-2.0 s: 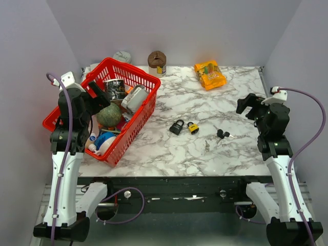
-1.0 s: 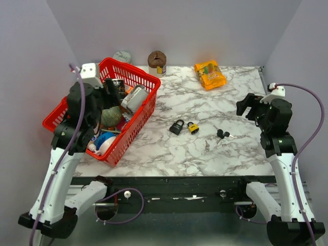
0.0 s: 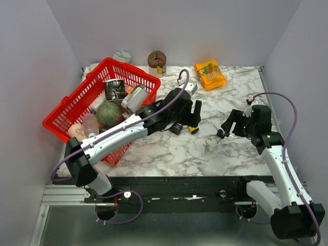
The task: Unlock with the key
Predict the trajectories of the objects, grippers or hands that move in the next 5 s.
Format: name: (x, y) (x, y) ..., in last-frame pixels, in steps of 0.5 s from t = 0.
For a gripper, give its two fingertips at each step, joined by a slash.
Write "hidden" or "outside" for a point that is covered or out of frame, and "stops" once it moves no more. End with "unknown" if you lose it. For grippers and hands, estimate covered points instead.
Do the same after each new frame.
bunch of black-headed keys: (223, 135) (223, 135) (223, 134) (222, 133) (220, 131) (217, 128) (213, 122) hidden hidden hidden hidden
robot's left gripper: (184, 114)/(200, 119) (181, 117)/(196, 121) (170, 114)/(186, 117) (169, 114)/(185, 117) (168, 114)/(184, 117) (177, 114)/(192, 119) (200, 112)/(213, 120) (206, 121)/(215, 129) (209, 121)/(216, 127) (210, 124)/(210, 124) (207, 128)/(207, 128)
robot's right gripper: (223, 125)/(235, 128) (220, 134)/(229, 137) (218, 133)/(225, 136) (220, 134)/(225, 137) (222, 132)/(222, 132) (219, 129)/(219, 129) (216, 120)/(216, 120) (216, 116)/(216, 116) (216, 116)/(216, 116) (216, 115)/(216, 115) (212, 113)/(218, 120)

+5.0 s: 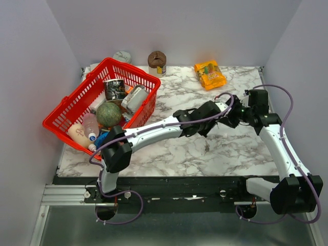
bunch of black-headed keys: hidden (203, 121) (195, 138) (194, 142) (196, 142) (195, 140) (198, 125) (200, 112) (200, 111) (201, 111) (198, 112)
robot's left gripper: (207, 129)/(207, 129) (197, 129)/(197, 129) (189, 142)/(189, 142) (188, 144)/(188, 144) (188, 144)/(188, 144) (189, 143)/(189, 143) (188, 114)/(195, 119) (191, 99)/(197, 98) (196, 98)/(200, 97) (200, 98)/(200, 98) (196, 100)/(196, 100)
robot's right gripper: (212, 113)/(219, 120) (213, 118)/(221, 122) (203, 129)/(205, 127) (199, 134)/(199, 132) (197, 136)/(197, 134) (196, 135)/(196, 135) (202, 121)/(202, 121) (205, 107)/(205, 107) stops

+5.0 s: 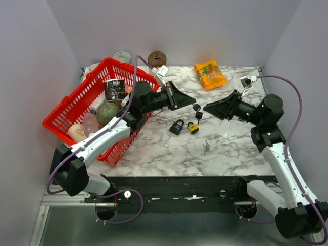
bunch of black-headed keys: (198, 112) (193, 129) (191, 129) (194, 124) (201, 118) (212, 119) stops
black padlock: (176, 127) (176, 127) (176, 127) (176, 127) (176, 127) (176, 127) (176, 127) (176, 127) (176, 127) (177, 127) (185, 122)
robot's left gripper: (196, 100)/(196, 100) (195, 115)/(195, 115) (195, 116)/(195, 116) (192, 114)/(195, 117) (169, 97)/(184, 104) (171, 103)/(186, 111) (174, 117)/(186, 126) (172, 121)/(184, 129) (172, 127)/(181, 133) (173, 127)/(181, 132) (182, 128)/(191, 129)
robot's right gripper: (204, 108)/(206, 105) (198, 122)/(199, 119) (193, 126)/(193, 124) (191, 124)/(191, 124) (205, 115)/(205, 115) (214, 116)/(214, 116) (214, 118)/(214, 118) stops

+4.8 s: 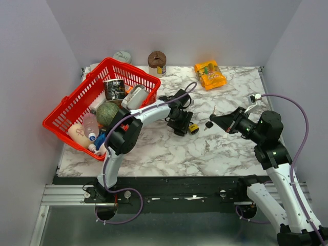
bunch of black-headed keys: (211, 120) (212, 120) (206, 124) (202, 126) (200, 129) stops
black padlock: (180, 129) (195, 110) (194, 111) (194, 112) (196, 109) (198, 111) (199, 111) stops
robot's left gripper: (178, 130)/(186, 133) (193, 112)/(202, 109) (192, 114)/(201, 109) (191, 115)/(201, 111) (193, 111)/(203, 107) (196, 113)/(206, 110) (196, 114)/(206, 111) stops
robot's right gripper: (213, 118)/(213, 118) (214, 118)/(214, 118) (208, 123)/(208, 123) (203, 125)/(203, 125) (203, 127)/(203, 127) stops

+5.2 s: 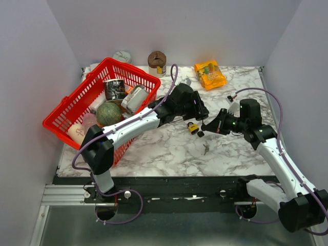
bunch of black-headed keys: (202, 130) (201, 127) (201, 123) (201, 119) (202, 116) (202, 113) (202, 113) (201, 116) (194, 126) (188, 146) (186, 145)
black padlock: (201, 112) (201, 112) (202, 109) (202, 106) (202, 100) (203, 97) (202, 95) (202, 98) (197, 111) (196, 127) (193, 130)
robot's left gripper: (198, 115)/(208, 112) (198, 114)/(208, 111) (198, 113)/(208, 110) (199, 108)/(209, 106) (200, 105)/(209, 103) (201, 101)/(209, 99) (201, 100)/(209, 98) (199, 103)/(207, 102) (194, 113)/(202, 113) (195, 131)/(197, 133) (194, 132)/(195, 134)
robot's right gripper: (205, 127)/(205, 127) (204, 124)/(204, 124) (204, 121)/(204, 121) (204, 115)/(204, 115) (205, 113)/(205, 113) (205, 109)/(205, 109) (205, 108)/(205, 108) (206, 108)/(208, 109) (208, 105)/(214, 102) (198, 111)/(198, 107) (196, 118)/(195, 116)

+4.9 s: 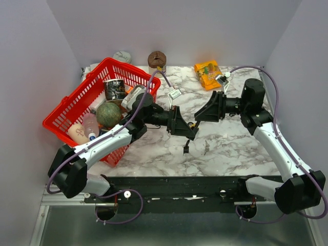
bunch of black-headed keys: (187, 146) (183, 142) (182, 141) (182, 140) (189, 139) (201, 137) (207, 134) stops
black padlock: (194, 130) (192, 129) (191, 127) hidden (206, 125) (209, 124) (208, 123) (205, 125) stops
robot's left gripper: (195, 132)/(196, 134) (191, 130)/(194, 133) (187, 126)/(195, 130) (185, 125)/(195, 131) (186, 124)/(196, 131) (210, 128)/(220, 132) (201, 124)/(211, 125) (200, 125)/(209, 126) (199, 124)/(212, 124) (203, 109)/(218, 112) (169, 81)/(185, 82)
robot's right gripper: (196, 118)/(195, 116) (195, 117)/(194, 116) (193, 114)/(195, 114) (197, 116)/(201, 118) (212, 106)/(223, 112) (234, 102)/(247, 109) (233, 106)/(245, 113) (232, 108)/(244, 115) (232, 112)/(244, 119) (233, 113)/(246, 119) (219, 119)/(231, 123)

